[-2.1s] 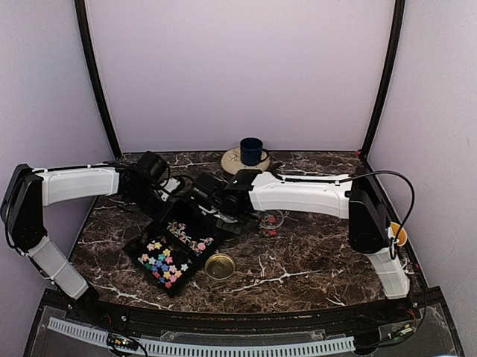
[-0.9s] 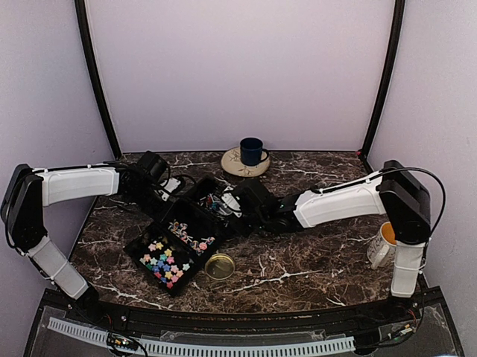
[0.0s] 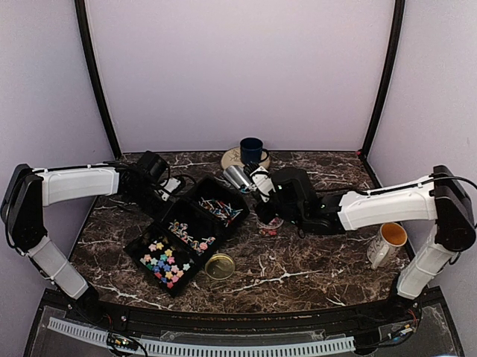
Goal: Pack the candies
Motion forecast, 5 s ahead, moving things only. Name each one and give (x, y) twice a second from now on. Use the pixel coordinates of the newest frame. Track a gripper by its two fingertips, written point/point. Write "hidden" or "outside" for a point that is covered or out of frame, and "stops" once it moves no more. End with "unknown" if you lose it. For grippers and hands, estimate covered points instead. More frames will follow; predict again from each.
metal scoop: (240, 179) (266, 193) (284, 207) (285, 215) (282, 217) (276, 213) (260, 208) (245, 204) (235, 206) (231, 208) (227, 208)
robot's right gripper: (254, 194)/(255, 192) (283, 200)/(285, 198) (300, 214)/(301, 212) (299, 223)/(301, 222) (299, 225)/(300, 223) (296, 219)/(297, 217) (277, 209)/(278, 207) (265, 208)/(266, 206) (259, 211)/(260, 209) (257, 213)/(258, 211) (257, 218)/(258, 215)

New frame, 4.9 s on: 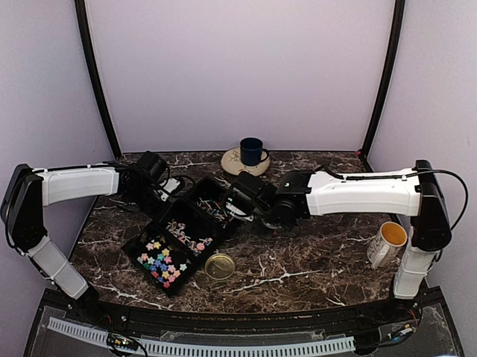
metal scoop: (227, 208) hidden hidden hidden hidden hidden (211, 201) (218, 202) (230, 202) (237, 190) (248, 187)
robot's right gripper: (258, 217)/(259, 215) (252, 221)/(252, 219) (246, 216)/(247, 214) (238, 216)/(238, 214) (230, 214)/(230, 211) (222, 211)/(223, 209) (222, 213)/(224, 211) (238, 209)/(240, 208) (245, 212)/(246, 210) (249, 203)/(250, 201) (259, 200)/(261, 199)

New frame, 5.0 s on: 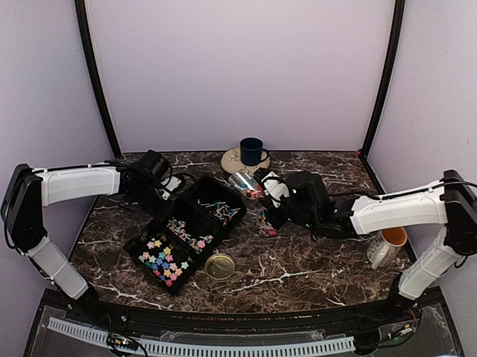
black three-compartment candy tray: (185, 232) (185, 232) (185, 232) (185, 232) (185, 232) (185, 232) (185, 232) (185, 232) (185, 232) (183, 230) (180, 223)
metal scoop: (249, 187) (272, 196) (284, 209) (286, 217) (286, 218) (285, 215) (281, 214) hidden hidden (273, 203) (283, 195)
robot's left gripper: (169, 215)/(171, 217) (169, 215)/(171, 217) (169, 215)/(171, 217) (169, 215)/(171, 217) (169, 215)/(171, 217) (169, 215)/(171, 217) (169, 215)/(171, 217) (168, 215)/(171, 217) (168, 215)/(171, 217) (167, 214)/(170, 216) (158, 209)/(161, 210)
robot's right gripper: (261, 200)/(263, 198) (288, 208)/(289, 206) (299, 218)/(301, 216) (300, 223)/(302, 221) (302, 222)/(303, 220) (304, 224)/(305, 222) (296, 218)/(297, 216) (295, 224)/(296, 222) (286, 222)/(287, 220) (289, 202)/(291, 200) (296, 201)/(298, 199)

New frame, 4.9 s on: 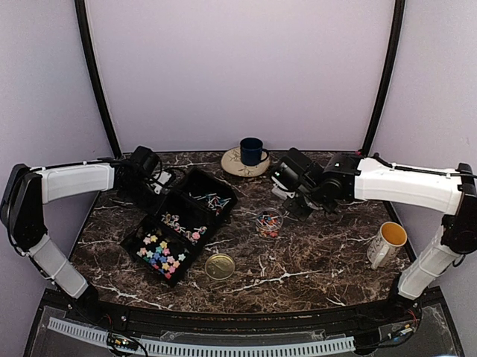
black three-compartment candy tray: (180, 225) (179, 218) (179, 211) stops
metal scoop: (283, 193) (281, 198) (280, 203) hidden hidden hidden hidden hidden hidden hidden hidden
robot's left gripper: (161, 210)/(164, 211) (154, 205)/(157, 206) (159, 198)/(163, 198) (150, 193)/(165, 195) (138, 184)/(159, 187) (137, 184)/(158, 186) (135, 178)/(157, 180) (139, 177)/(161, 180) (142, 179)/(164, 182) stops
robot's right gripper: (297, 199)/(298, 197) (295, 207)/(297, 205) (297, 210)/(299, 208) (296, 217)/(297, 214) (290, 223)/(291, 221) (284, 223)/(285, 221) (284, 215)/(285, 212) (287, 207)/(288, 205) (281, 212)/(282, 210) stops

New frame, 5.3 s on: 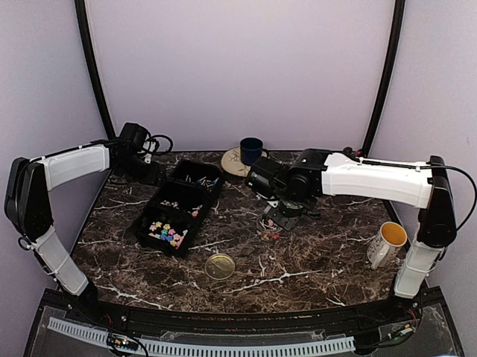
metal scoop: (271, 205) (272, 208) (272, 210) (270, 212) (268, 212) (269, 214) (268, 215) hidden hidden (280, 187) (290, 188)
robot's left gripper: (143, 177)/(165, 181) (144, 178)/(166, 181) (145, 178)/(166, 181) (145, 178)/(167, 181) (145, 178)/(167, 181) (145, 178)/(167, 181) (146, 178)/(168, 182) (146, 178)/(168, 182) (147, 178)/(169, 182) (147, 178)/(169, 182) (154, 179)/(180, 185)
robot's right gripper: (286, 215)/(287, 213) (287, 215)/(288, 213) (289, 220)/(290, 218) (283, 217)/(284, 215) (281, 218)/(282, 216) (285, 219)/(286, 217) (282, 223)/(283, 221) (275, 222)/(276, 219) (275, 221)/(277, 219) (283, 203)/(285, 201) (305, 188)/(307, 187)

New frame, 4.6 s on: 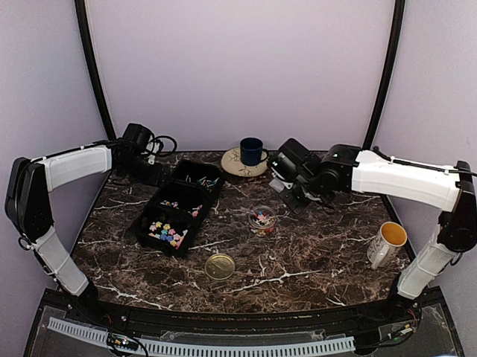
metal scoop: (280, 187) (294, 188) (305, 188) stops
robot's left gripper: (148, 178)/(169, 182) (155, 174)/(181, 180) (153, 184)/(178, 191) stops
robot's right gripper: (294, 194)/(295, 192) (309, 187)/(311, 187) (309, 197)/(310, 196) (306, 195)/(308, 194) (303, 199)/(308, 198) (303, 191)/(314, 189) (286, 182)/(297, 175) (252, 233)/(256, 215) (232, 276)/(229, 261) (230, 285)/(227, 275) (232, 283)/(229, 275)

